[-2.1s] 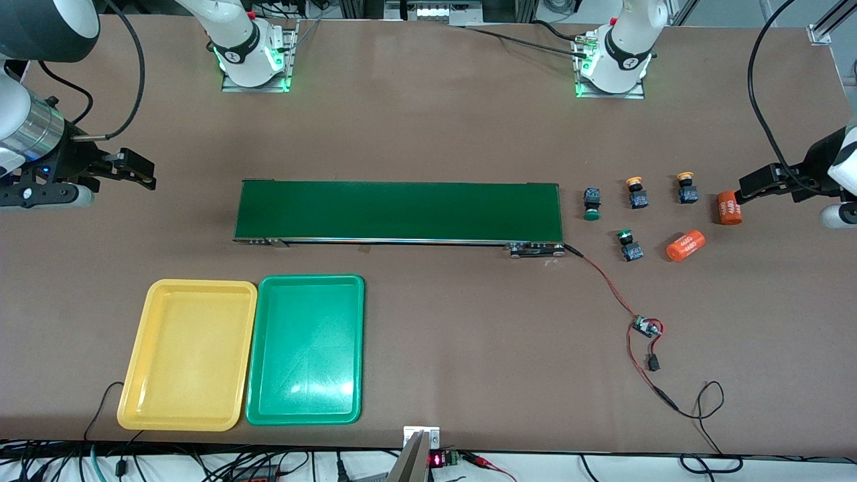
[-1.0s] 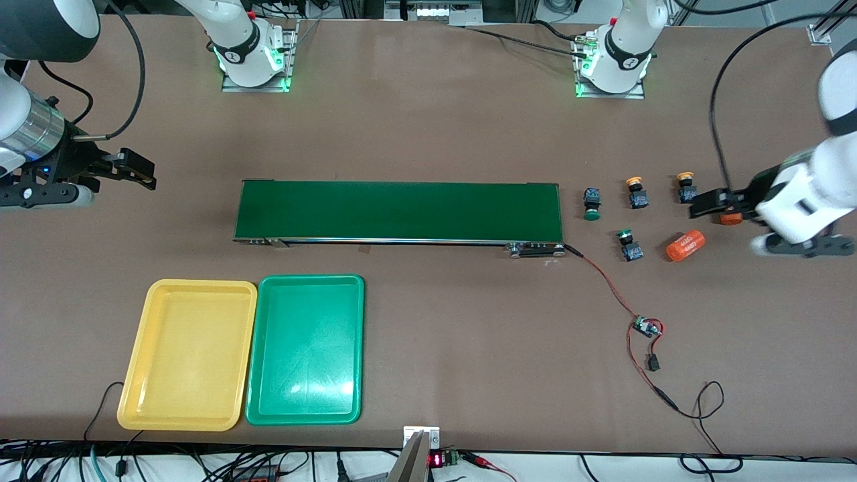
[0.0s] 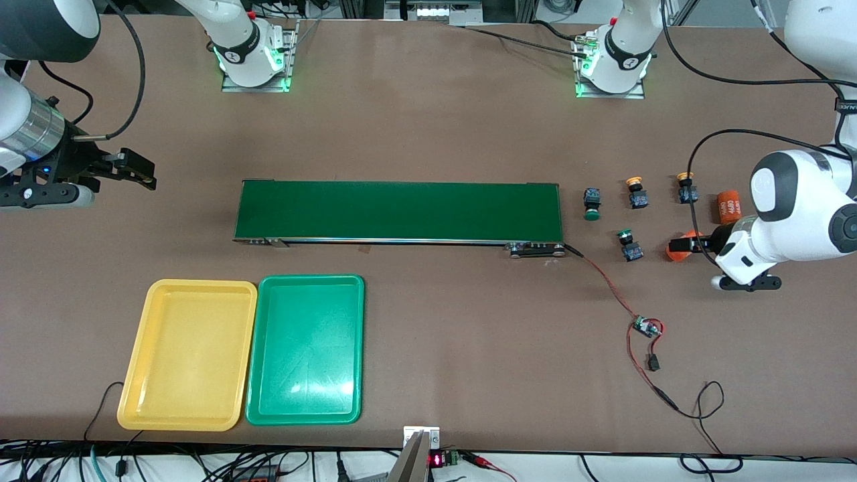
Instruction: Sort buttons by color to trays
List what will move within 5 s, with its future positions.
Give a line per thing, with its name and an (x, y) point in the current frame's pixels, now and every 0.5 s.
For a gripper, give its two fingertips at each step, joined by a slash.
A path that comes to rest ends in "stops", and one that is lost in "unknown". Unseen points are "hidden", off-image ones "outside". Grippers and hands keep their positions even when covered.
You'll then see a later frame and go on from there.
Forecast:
orange cylinder: (686, 245) (686, 245) (686, 245) (681, 245) (673, 245) (616, 227) (559, 210) (532, 206) (519, 207) (507, 209) (499, 210)
robot's left gripper: (672, 247)/(708, 248) (673, 230)/(702, 250) (679, 231)/(705, 257) (673, 227)/(696, 250) (676, 237)/(687, 252) (619, 215)/(623, 234) (556, 197)/(554, 216) (530, 198)/(528, 217) (608, 213)/(622, 249) (720, 210)/(755, 232) (734, 204)/(768, 211)

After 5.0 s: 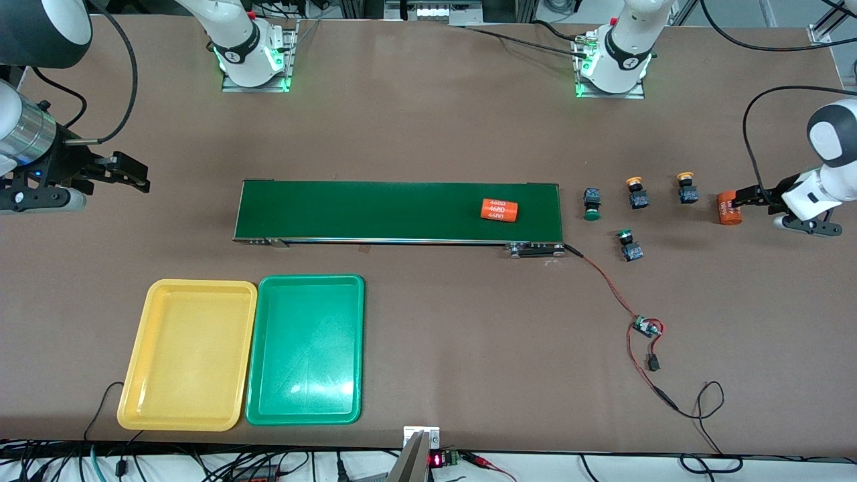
orange cylinder: (499, 210) (492, 210) (483, 210) (474, 210) (466, 210) (457, 210) (449, 210) (441, 210) (432, 209) (424, 209) (416, 209)
orange cylinder: (728, 208) (728, 208) (734, 212) (739, 217) (698, 217) (615, 212) (531, 207) (520, 211) (510, 212) (502, 211) (494, 210)
robot's left gripper: (734, 204)/(768, 211) (717, 206)/(748, 209) (717, 207)/(748, 209) (722, 208)/(739, 209) (692, 216)/(712, 227) (564, 199)/(572, 216) (530, 201)/(532, 219) (527, 199)/(530, 228) (613, 227)/(637, 257) (616, 233)/(653, 236) (632, 252)/(666, 244)

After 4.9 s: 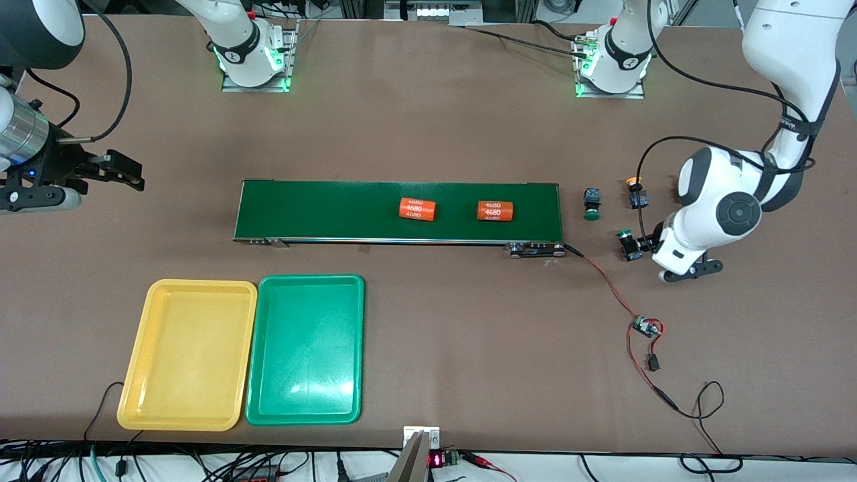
orange cylinder: (418, 209) (409, 209) (401, 209) (392, 209) (384, 209) (376, 209) (368, 209) (359, 208) (351, 208) (343, 208) (335, 208)
orange cylinder: (495, 210) (487, 209) (479, 209) (470, 209) (462, 209) (454, 209) (446, 209) (437, 208) (428, 208) (420, 208) (412, 208)
green push button: (629, 245) (629, 245) (629, 246) (615, 244) (595, 241) hidden hidden hidden (506, 205) (498, 205) (489, 205)
robot's left gripper: (630, 249)/(665, 241) (626, 257)/(658, 247) (617, 248)/(647, 238) (618, 249)/(632, 245) (558, 227)/(574, 229) (521, 202)/(536, 208) (514, 200)/(535, 206) (555, 217)/(591, 220) (589, 212)/(622, 212) (581, 203)/(614, 203) (578, 198)/(610, 199)
robot's right gripper: (89, 190)/(140, 187) (90, 190)/(141, 187) (90, 190)/(141, 187) (90, 190)/(141, 187) (90, 190)/(141, 187) (90, 190)/(141, 187) (90, 190)/(141, 187) (90, 190)/(141, 187) (90, 190)/(141, 187) (93, 189)/(144, 186) (107, 175)/(155, 172)

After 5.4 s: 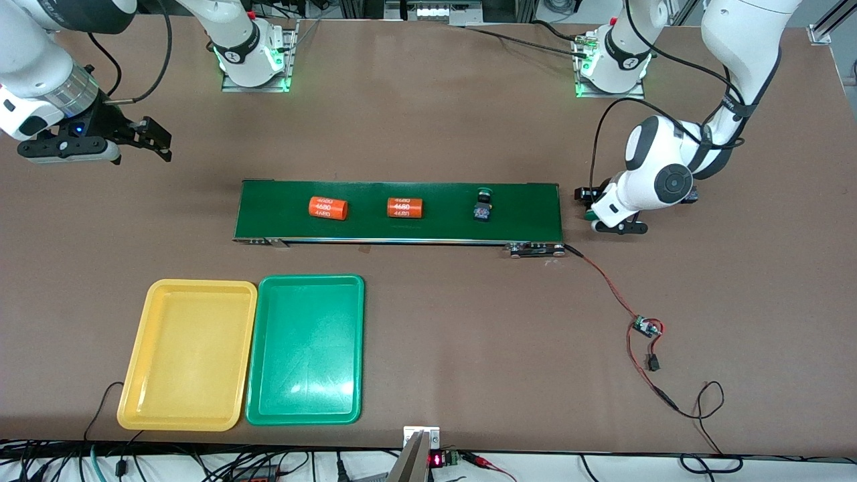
orange cylinder: (328, 208) (319, 208) (311, 208) (302, 208) (293, 208) (284, 208) (276, 207) (268, 206) (261, 206) (253, 206) (245, 206)
orange cylinder: (404, 208) (396, 208) (387, 208) (378, 208) (370, 208) (361, 208) (353, 208) (346, 208) (337, 206) (329, 206) (321, 206)
green push button: (482, 205) (474, 205) (466, 205) (457, 205) (449, 205) (440, 205) (431, 205) (423, 205) (415, 205) (407, 205) (400, 205)
green push button: (592, 204) (588, 208) (584, 212) (568, 213) (548, 214) (530, 214) (521, 214) (513, 214) (505, 214) (497, 214) (490, 214)
yellow push button: hidden hidden hidden hidden hidden hidden hidden (637, 193) (637, 193) (635, 193) (642, 212)
robot's left gripper: (579, 196)/(604, 197) (586, 201)/(600, 203) (586, 213)/(602, 217) (546, 202)/(561, 203) (531, 205)/(546, 204) (541, 218)/(574, 214) (622, 216)/(658, 210) (638, 204)/(672, 201) (624, 196)/(656, 194) (627, 193)/(642, 192) (635, 216)/(651, 216)
robot's right gripper: (120, 162)/(167, 159) (120, 162)/(167, 159) (122, 162)/(168, 160) (123, 163)/(169, 160) (123, 165)/(170, 159) (135, 163)/(180, 158) (194, 161)/(238, 159) (252, 165)/(294, 165) (292, 174)/(331, 180) (304, 180)/(341, 189) (316, 180)/(352, 190)

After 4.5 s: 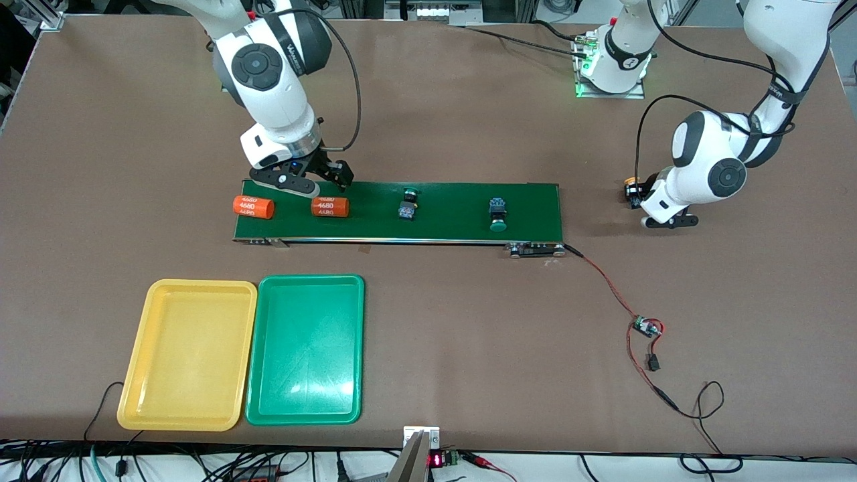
orange cylinder: (253, 206) (245, 206) (236, 208) (224, 208) (218, 200) stops
orange cylinder: (329, 206) (321, 206) (314, 206) (306, 206) (298, 206) (290, 206) (283, 205) (275, 205) (268, 205) (261, 205) (254, 205)
green push button: (407, 205) (400, 205) (392, 204) (384, 204) (377, 204) (372, 204) hidden hidden hidden hidden hidden
green push button: (497, 214) (490, 214) (481, 214) (474, 214) (466, 214) (458, 214) (450, 213) (443, 213) (436, 213) (429, 213) (422, 213)
yellow push button: (635, 193) (643, 211) (593, 219) (550, 216) (535, 212) (525, 210) (522, 210) (519, 210) (512, 210) (504, 210) (497, 210)
robot's left gripper: (627, 193)/(642, 192) (635, 215)/(651, 215) (596, 225)/(613, 226) (538, 217)/(554, 216) (529, 214)/(544, 213) (524, 209)/(546, 210) (586, 217)/(625, 214) (665, 218)/(702, 213) (672, 206)/(706, 204) (679, 198)/(713, 199) (676, 193)/(707, 195)
robot's right gripper: (303, 180)/(341, 189) (315, 180)/(352, 190) (333, 182)/(372, 185) (338, 189)/(376, 192) (345, 199)/(381, 202) (347, 203)/(382, 205) (350, 208)/(373, 209) (349, 213)/(365, 213) (314, 237)/(333, 237) (246, 258)/(265, 256) (230, 289)/(250, 286)

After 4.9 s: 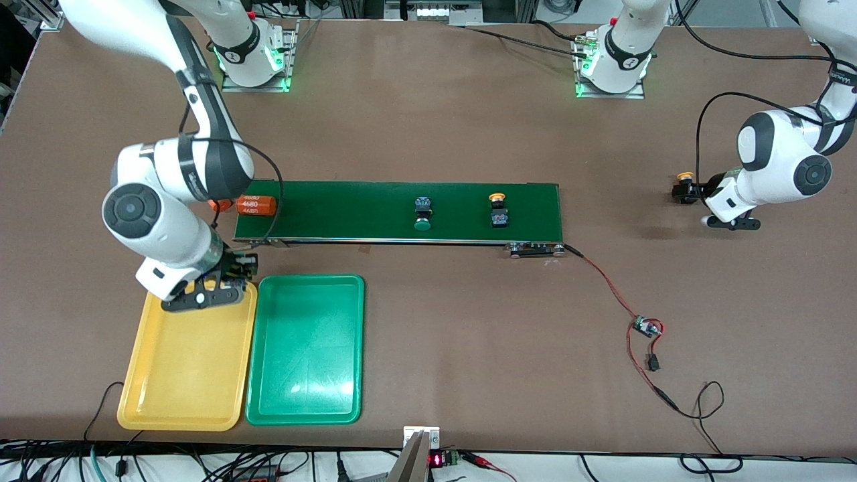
orange cylinder: (256, 205) (247, 205) (239, 205) (228, 206) (218, 209) hidden hidden hidden (190, 218) stops
green push button: (423, 213) (415, 213) (407, 213) (400, 213) (392, 213) (384, 213) (376, 213) (368, 212) (360, 212) (352, 212) (344, 212)
yellow push button: (498, 210) (491, 210) (483, 210) (476, 209) (468, 209) (460, 209) (452, 209) (444, 209) (436, 209) (428, 209) (420, 209)
yellow push button: (687, 187) (687, 187) (690, 195) (666, 210) (597, 211) (544, 201) (523, 199) (518, 202) (513, 205) (505, 205) (498, 205)
robot's left gripper: (675, 193)/(707, 195) (676, 190)/(705, 194) (682, 192)/(695, 194) (678, 222)/(693, 226) (586, 217)/(601, 221) (537, 205)/(552, 206) (521, 204)/(536, 205) (531, 238)/(569, 238) (632, 266)/(672, 261) (720, 253)/(765, 245) (739, 227)/(786, 221)
robot's right gripper: (228, 281)/(248, 278) (249, 321)/(268, 318) (261, 328)/(279, 325) (276, 327)/(295, 325) (263, 326)/(301, 322) (244, 275)/(285, 271) (248, 208)/(290, 206) (273, 198)/(313, 195) (299, 193)/(337, 188) (306, 198)/(343, 197) (312, 198)/(348, 201)

